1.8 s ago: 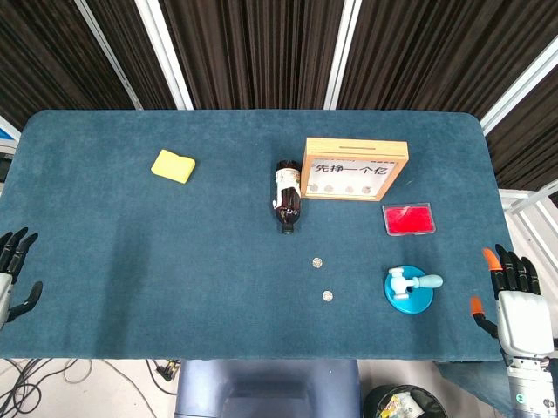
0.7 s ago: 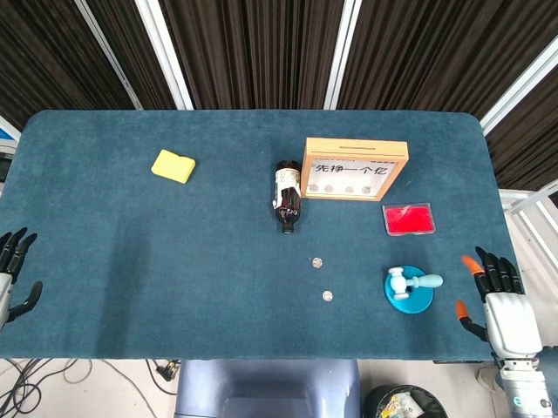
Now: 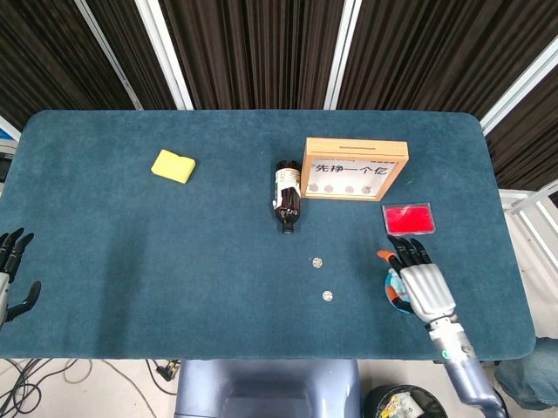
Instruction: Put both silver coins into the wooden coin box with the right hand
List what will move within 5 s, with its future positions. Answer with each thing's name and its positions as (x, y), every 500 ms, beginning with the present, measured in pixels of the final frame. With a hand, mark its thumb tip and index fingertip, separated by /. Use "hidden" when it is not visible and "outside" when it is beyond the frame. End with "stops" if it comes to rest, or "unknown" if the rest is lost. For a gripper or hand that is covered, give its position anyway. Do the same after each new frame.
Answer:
right robot hand: (388, 287)/(378, 253) (361, 282)/(352, 252) (340, 278)/(331, 252) (330, 278)/(320, 256) (326, 279)/(316, 259) (324, 277)/(315, 258) (323, 277)/(314, 258) stops

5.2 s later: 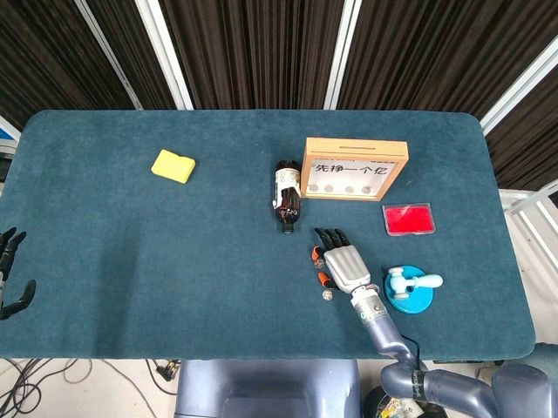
silver coin: (319, 263) (320, 263) (322, 262) (327, 262) (330, 262) (333, 264) (336, 264) (336, 265) (338, 264) stops
right robot hand: (320, 273)/(314, 259) (319, 269)/(314, 259) (320, 267)/(316, 259) (322, 265)/(321, 260) (326, 265)/(324, 261) (329, 267)/(327, 262) (331, 266)/(330, 260) (332, 268)/(328, 257) (336, 266)/(332, 256) (339, 266)/(337, 257) (340, 265)/(338, 261)

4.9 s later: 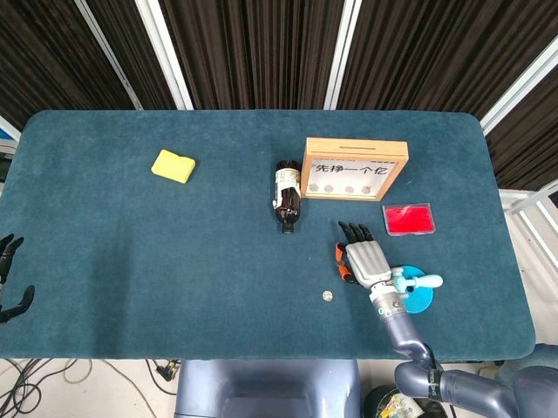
silver coin: (340, 263) (340, 263) (340, 262) (340, 262) (344, 250) (359, 210) (366, 155) (364, 126) (352, 139) (351, 141) (356, 142)
left robot hand: (31, 286)/(23, 238) (31, 286)/(22, 239) (31, 287)/(23, 239) (31, 287)/(23, 239) (31, 288)/(22, 239) (31, 288)/(21, 239) (30, 287)/(19, 239) (25, 286)/(11, 239) stops
right robot hand: (340, 265)/(338, 260) (339, 264)/(338, 261) (338, 264)/(338, 260) (338, 264)/(338, 260) (343, 251)/(343, 248) (359, 212)/(359, 208) (366, 158)/(366, 154) (363, 128)/(363, 125) (351, 140)/(351, 136) (350, 143)/(351, 138) (355, 144)/(355, 139)

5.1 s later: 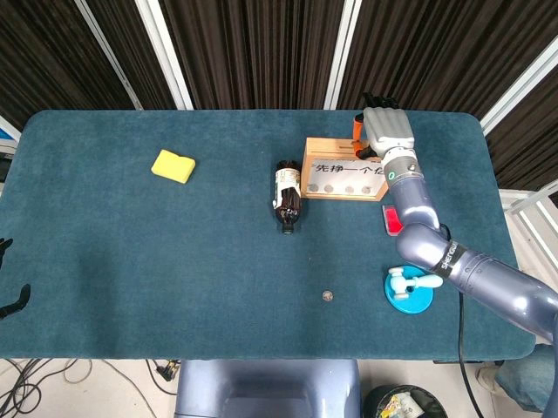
silver coin: (357, 142) (360, 144) (362, 144) (364, 144) (366, 144) (367, 143) (366, 143) (367, 146) (368, 147) (367, 157) (353, 189)
right robot hand: (356, 144)/(356, 139) (359, 146)/(359, 141) (361, 146)/(362, 141) (363, 145)/(364, 141) (365, 145)/(366, 141) (366, 145)/(367, 141) (365, 145)/(366, 141) (366, 148)/(367, 143) (368, 149)/(368, 144) (370, 151)/(370, 146) (372, 152)/(370, 141)

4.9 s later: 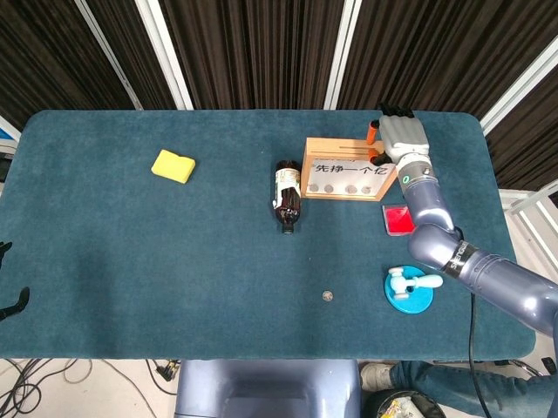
right robot hand: (371, 152)/(370, 143) (378, 167)/(374, 147) (391, 231)/(384, 202) (369, 270)/(359, 244) (346, 297)/(337, 276) (337, 303)/(328, 285) (337, 303)/(329, 287) (336, 305)/(328, 292) stops

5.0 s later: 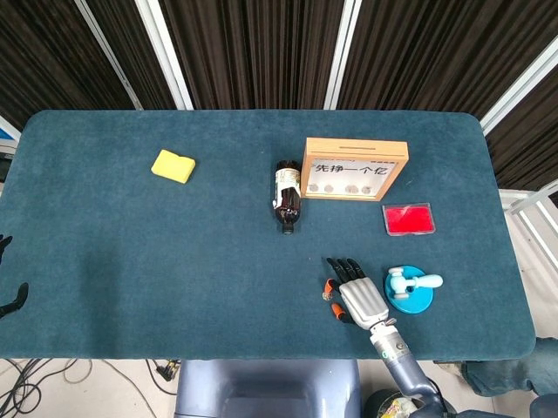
right robot hand: (334, 305)/(326, 293) (331, 304)/(324, 292) (332, 303)/(325, 292) (331, 300)/(326, 289) (330, 299)/(324, 288) (330, 295)/(326, 286) (327, 294)/(324, 285) stops

